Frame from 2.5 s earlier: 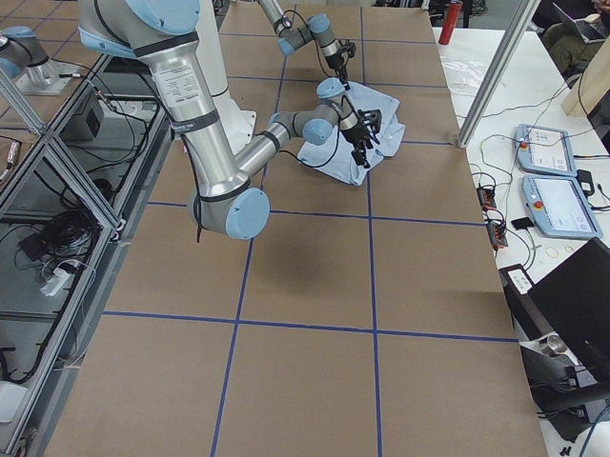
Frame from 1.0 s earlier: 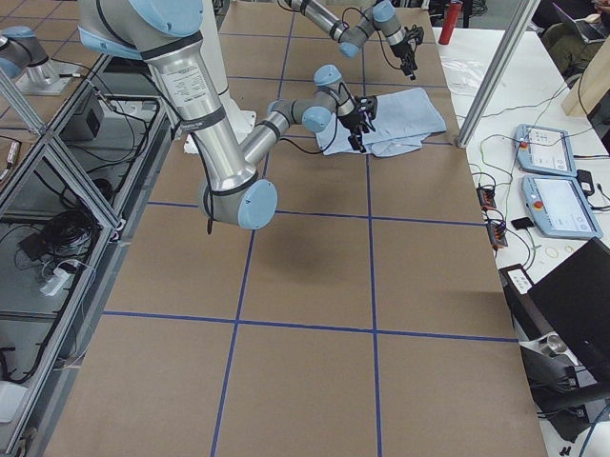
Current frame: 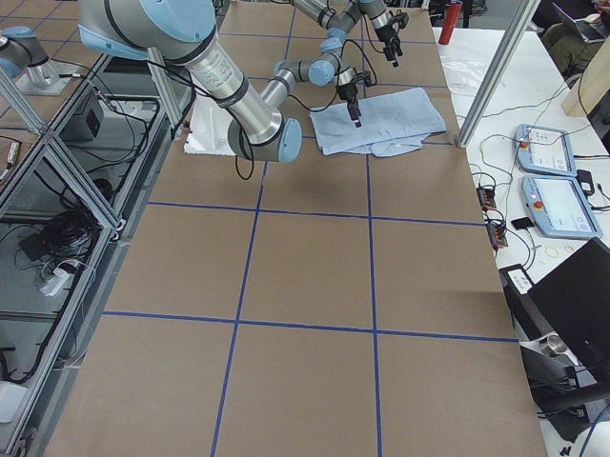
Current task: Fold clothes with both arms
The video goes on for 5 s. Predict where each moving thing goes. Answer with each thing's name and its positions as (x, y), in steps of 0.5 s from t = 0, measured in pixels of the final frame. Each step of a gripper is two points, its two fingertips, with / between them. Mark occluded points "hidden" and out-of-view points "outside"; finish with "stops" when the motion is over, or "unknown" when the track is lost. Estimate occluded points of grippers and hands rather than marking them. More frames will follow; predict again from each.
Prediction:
robot's right gripper: (359, 117)/(359, 127) (352, 129)/(356, 133) (351, 134)/(356, 138) (350, 137)/(356, 140) (357, 141)/(364, 143) (367, 144)/(375, 146) (354, 127)/(361, 132) (343, 132)/(348, 135) (338, 136)/(342, 138) (334, 140)/(338, 142) (333, 143)/(337, 144)

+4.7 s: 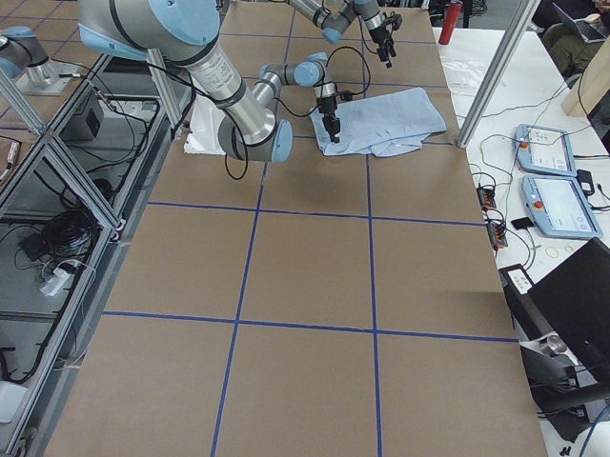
robot's right gripper: (333, 142)/(337, 143) (334, 144)/(337, 144) (337, 148)/(337, 148) (345, 159)/(345, 159) (355, 152)/(359, 157) (364, 133)/(369, 143) (374, 133)/(379, 139) (380, 139)/(385, 145) (388, 146)/(394, 150) (414, 167)/(423, 170) (408, 145)/(417, 153)

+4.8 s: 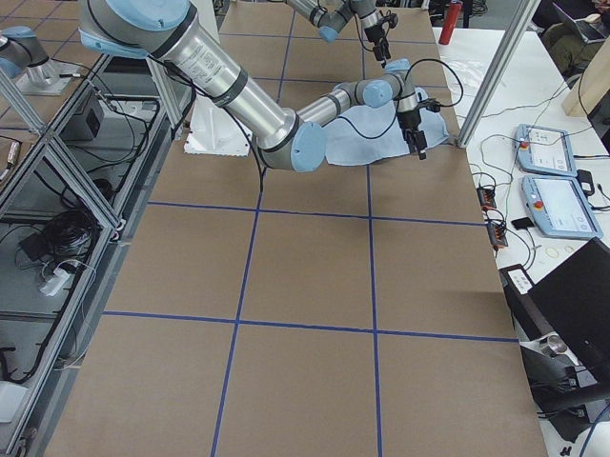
robot's left gripper: (388, 60)/(385, 68) (372, 68)/(371, 73) (340, 82)/(344, 88) (321, 97)/(328, 103) (314, 106)/(321, 112) (313, 108)/(318, 114) (314, 111)/(318, 115) stops
robot's right gripper: (414, 156)/(423, 162) (395, 134)/(402, 146) (376, 118)/(377, 135) (371, 116)/(369, 135) (370, 117)/(368, 137) (369, 118)/(367, 137) (368, 119)/(366, 138) (367, 120)/(365, 139) (357, 121)/(349, 140) (337, 128)/(326, 144) (327, 135)/(314, 149)

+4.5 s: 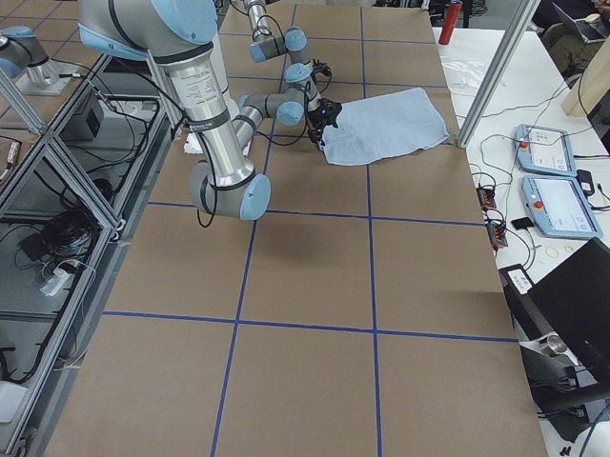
robot's right gripper: (336, 129)/(324, 145) (326, 136)/(314, 149) (327, 137)/(315, 148) (326, 139)/(317, 147) (325, 140)/(320, 144) (324, 143)/(322, 145) (326, 142)/(319, 148) (326, 143)/(319, 149) (327, 143)/(321, 148) (326, 144)/(326, 144) (328, 136)/(328, 136)

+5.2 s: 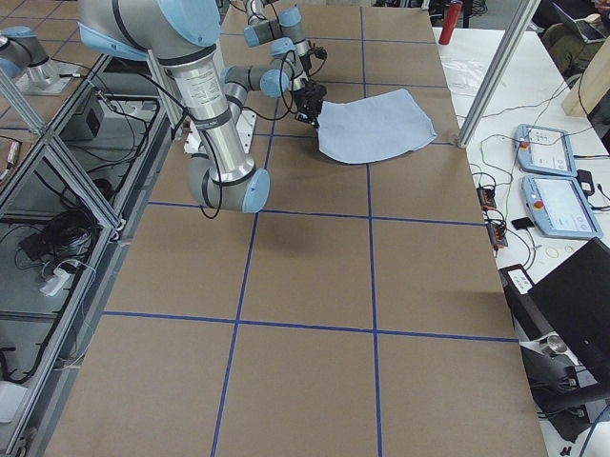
light blue shirt: (373, 127) (349, 128) (336, 130) (344, 130) (352, 131) (356, 132) stops
robot's left gripper: (311, 103)/(311, 103) (296, 84)/(296, 84) (295, 85)/(295, 85) (320, 87)/(320, 87) (347, 84)/(347, 84) (367, 88)/(367, 88) (374, 97)/(374, 97) (376, 99)/(376, 99) (374, 81)/(375, 89) (356, 48)/(353, 59) (354, 11)/(347, 23)
robot's right gripper: (319, 129)/(319, 129) (287, 112)/(287, 112) (292, 110)/(292, 110) (321, 110)/(321, 110) (353, 110)/(353, 110) (373, 114)/(373, 114) (382, 122)/(382, 122) (385, 123)/(385, 123) (393, 108)/(388, 119) (395, 106)/(392, 120) (403, 154)/(410, 172)

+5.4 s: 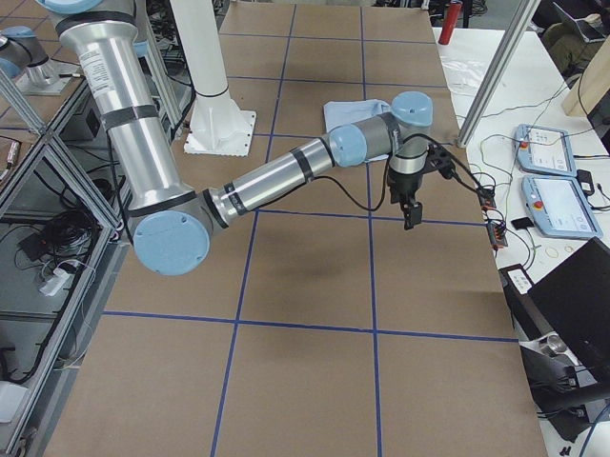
robot's right gripper: (394, 204)/(407, 228) (343, 267)/(351, 298) (321, 287)/(325, 319) stops

